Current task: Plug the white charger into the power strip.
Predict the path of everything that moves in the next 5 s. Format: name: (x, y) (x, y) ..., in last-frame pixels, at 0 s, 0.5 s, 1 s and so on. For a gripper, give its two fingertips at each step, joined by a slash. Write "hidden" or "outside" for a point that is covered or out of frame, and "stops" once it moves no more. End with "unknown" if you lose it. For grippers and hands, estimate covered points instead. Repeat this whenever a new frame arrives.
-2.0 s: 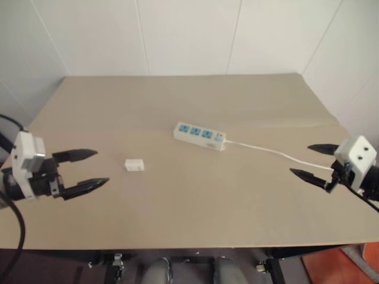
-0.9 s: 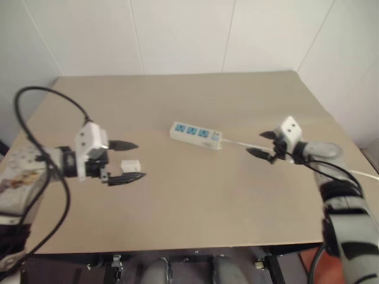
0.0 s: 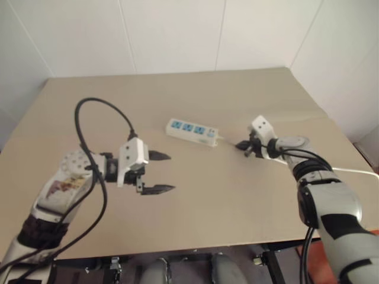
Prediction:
white power strip: (192, 133) (187, 144) (185, 159) (185, 159) (185, 159) (184, 159) (183, 159) (186, 164) (195, 181) (176, 201) (173, 202)
left gripper: (172, 158)/(176, 187) (172, 158)/(176, 188) (167, 159)/(170, 188) (154, 161)/(156, 188) (148, 162)/(151, 190) (148, 163)/(151, 190) (148, 164)/(151, 191) (147, 159)/(148, 186) (145, 137)/(138, 164) (149, 142)/(136, 162) (136, 150)/(124, 169)
right gripper: (237, 144)/(235, 146) (229, 165)/(227, 169) (235, 173)/(228, 182) (233, 155)/(218, 173) (211, 155)/(198, 172) (208, 157)/(195, 173) (205, 159)/(193, 175) (208, 163)/(197, 180) (218, 173)/(212, 195) (201, 187)/(198, 212) (198, 189)/(195, 214)

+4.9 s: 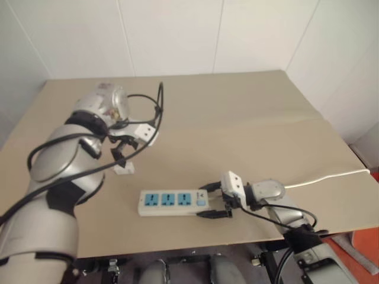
white power strip: (174, 202) (170, 202) (167, 201) (167, 201) (167, 201) (167, 201) (167, 200) (166, 200) (163, 199) stops
white charger: (124, 168) (123, 169) hidden hidden hidden (181, 139) (181, 138) (178, 157) (172, 180) (171, 188) (172, 191)
left gripper: (137, 149)/(124, 168) (132, 154)/(122, 171) (131, 165)/(125, 179) (129, 169)/(126, 179) (150, 155)/(149, 165) (177, 137)/(178, 147) (187, 125)/(188, 135) (183, 143)/(185, 154) (178, 168)/(179, 179) (177, 177)/(177, 188) (180, 180)/(180, 190)
right gripper: (198, 189)/(196, 214) (195, 188)/(192, 214) (193, 188)/(190, 214) (192, 188)/(189, 214) (192, 188)/(189, 214) (192, 188)/(188, 214) (192, 188)/(188, 213) (191, 187)/(188, 212) (188, 186)/(184, 211) stops

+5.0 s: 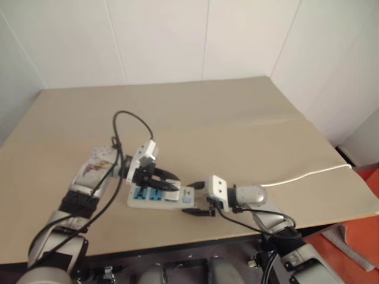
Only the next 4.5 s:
white power strip: (161, 198) (161, 198) (161, 198) (162, 199) (160, 200) (160, 200) (167, 200) (171, 200) stops
white charger: (172, 191) (172, 192) (171, 195) (171, 197) (170, 198) (170, 197) (178, 197) stops
left gripper: (180, 180)/(180, 190) (179, 182)/(179, 192) (179, 186)/(178, 197) (179, 188)/(179, 199) (179, 184)/(177, 205) (163, 147)/(161, 181) (131, 139)/(131, 172) (110, 149)/(112, 178) (106, 149)/(110, 173) (111, 149)/(117, 169)
right gripper: (186, 186)/(182, 210) (186, 186)/(181, 211) (186, 187)/(182, 211) (187, 187)/(183, 211) (186, 188)/(182, 212) (185, 187)/(181, 213) (207, 185)/(206, 212) (226, 175)/(228, 204) (214, 167)/(214, 192) (197, 163)/(195, 183)

